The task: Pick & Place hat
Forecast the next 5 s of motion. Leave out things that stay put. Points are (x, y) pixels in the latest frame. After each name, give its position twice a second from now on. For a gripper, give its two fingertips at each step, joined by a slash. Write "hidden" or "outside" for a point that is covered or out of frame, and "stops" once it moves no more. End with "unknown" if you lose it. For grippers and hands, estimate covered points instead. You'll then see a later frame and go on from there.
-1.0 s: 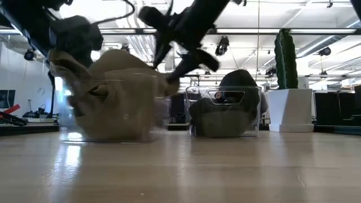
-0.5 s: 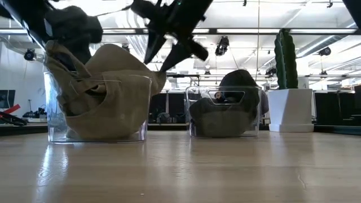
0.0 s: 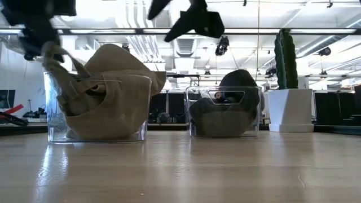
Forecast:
tan cap: (105, 94) (96, 94) (112, 98) (129, 101) stops
clear plastic bin: (98, 108) (93, 109) (109, 110) (125, 111) stops
robot's left gripper: (67, 54)/(64, 41) (10, 81)/(8, 70) (51, 97)/(55, 93) (81, 71)/(84, 64) (77, 0)/outside outside (77, 21)/(66, 5) (82, 34)/(78, 21) (82, 38)/(79, 25) (81, 36)/(77, 23) (84, 23)/(75, 12)
robot's right gripper: (147, 14)/(160, 31) (71, 46)/(93, 67) (67, 65)/(86, 79) (99, 63)/(116, 70) (132, 14)/(144, 25) (206, 14)/(214, 24) (232, 3)/(236, 16) (243, 15)/(242, 29) (258, 46)/(256, 57) (269, 82)/(267, 88) (269, 82)/(267, 88)

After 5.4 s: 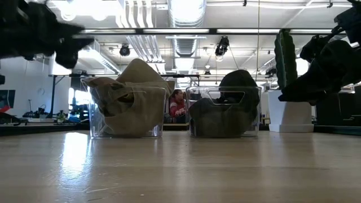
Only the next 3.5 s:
robot's left gripper: (90, 38)/(82, 29) (91, 56)/(85, 48) stops
robot's right gripper: (269, 81)/(267, 88) (269, 82)/(267, 88) (269, 82)/(267, 88) (265, 72)/(265, 81) (285, 23)/(272, 34) (294, 21)/(279, 31) (292, 28)/(277, 38) (292, 29)/(277, 38)

